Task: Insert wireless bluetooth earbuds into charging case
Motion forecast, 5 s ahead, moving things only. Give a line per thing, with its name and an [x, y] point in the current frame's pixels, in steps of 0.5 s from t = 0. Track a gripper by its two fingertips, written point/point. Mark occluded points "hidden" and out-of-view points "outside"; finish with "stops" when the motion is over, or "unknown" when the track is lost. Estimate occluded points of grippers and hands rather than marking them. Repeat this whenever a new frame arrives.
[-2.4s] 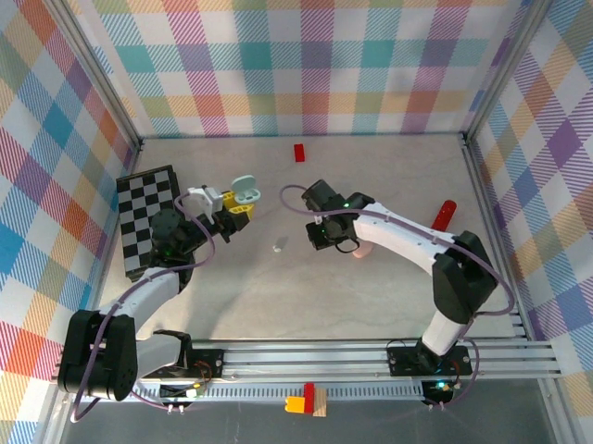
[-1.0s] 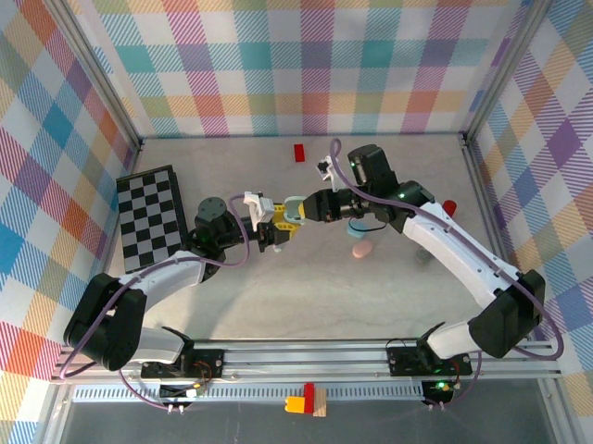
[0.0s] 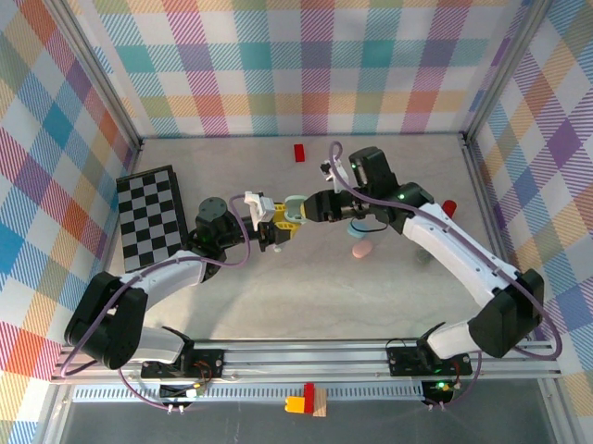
mint green charging case: [296, 209] [273, 186] [255, 179] [255, 179] [255, 179] [255, 179] [254, 179] [254, 179] [254, 180] [256, 183] [269, 192]
pale wireless earbud: hidden [280, 190] [263, 182] [263, 183] [262, 183] [262, 183] [262, 182] [261, 181] [261, 183] [264, 186] [276, 195]
pale wireless earbud: [277, 248] [277, 248] [277, 248] [275, 248] [269, 247] [265, 246] [263, 247] [261, 248] [268, 250] [278, 253] hidden
robot's left gripper: [297, 213]/[300, 224] [274, 189]/[279, 198] [255, 182]/[261, 191] [255, 183]/[261, 192] [255, 183]/[261, 192] [255, 182]/[261, 192] [255, 182]/[261, 191] [255, 182]/[261, 191] [254, 183]/[260, 192] [254, 186]/[260, 195] [270, 198]/[276, 207]
robot's right gripper: [305, 205]/[315, 202] [322, 210]/[335, 209] [290, 235]/[300, 240] [279, 241]/[286, 248] [272, 237]/[278, 243] [267, 237]/[274, 242] [263, 240]/[271, 244] [263, 241]/[269, 244] [265, 242]/[269, 243] [304, 239]/[308, 240] [325, 215]/[331, 216]

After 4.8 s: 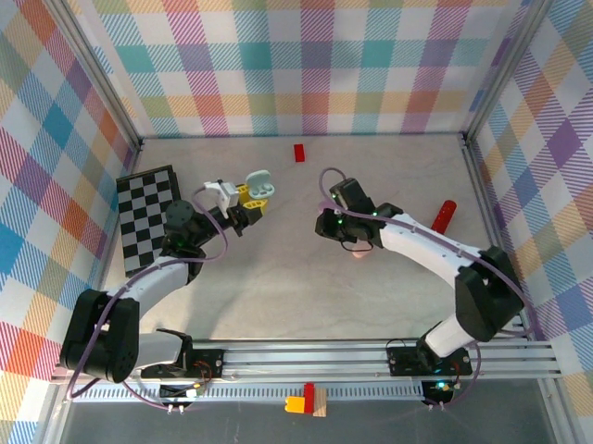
mint green charging case: [260, 185] [281, 202] [289, 205] [294, 207] [295, 208] [295, 208] [296, 206] [296, 208] [297, 200] [297, 195] [304, 206]
pale wireless earbud: [268, 189] [287, 205] [294, 208] hidden hidden hidden [301, 211] [300, 209] hidden hidden hidden
robot's left gripper: [261, 190]/[267, 198] [280, 205]/[285, 215] [288, 208]/[293, 219] [293, 210]/[297, 220] [293, 211]/[297, 221] [293, 210]/[298, 220] [294, 209]/[298, 219] [294, 206]/[299, 216] [295, 199]/[300, 209] [294, 191]/[300, 201] [292, 189]/[299, 198]
robot's right gripper: [322, 224]/[328, 225] [322, 203]/[327, 204] [302, 199]/[307, 199] [297, 204]/[302, 204] [294, 206]/[299, 207] [294, 204]/[303, 205] [301, 187]/[308, 187] [294, 186]/[300, 186] [310, 187]/[322, 193] [296, 186]/[300, 194] [295, 184]/[296, 188]

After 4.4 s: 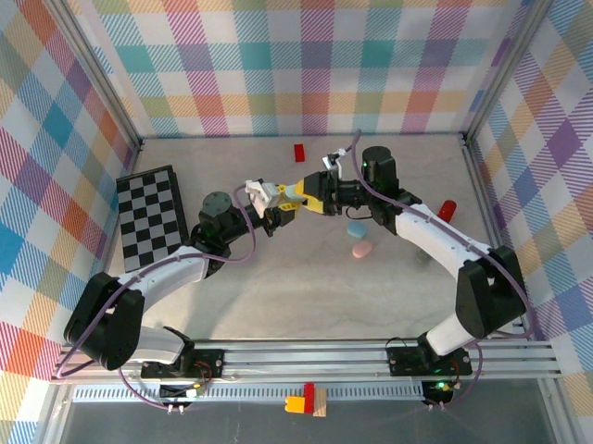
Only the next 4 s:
mint green charging case: [296, 193] [302, 204] [309, 214] [315, 225] [319, 235] [322, 241] stops
robot's left gripper: [294, 192]/[300, 202] [293, 189]/[299, 199] [283, 186]/[302, 214] [285, 220]/[302, 249] [283, 225]/[300, 253] [275, 219]/[297, 243] [234, 202]/[265, 219] [180, 214]/[214, 217] [188, 219]/[219, 219]
robot's right gripper: [297, 185]/[302, 194] [295, 184]/[296, 189] [306, 194]/[309, 198] [318, 222]/[322, 225] [320, 235]/[328, 240] [329, 225]/[347, 231] [375, 200]/[406, 201] [403, 215]/[435, 218] [400, 211]/[431, 213]

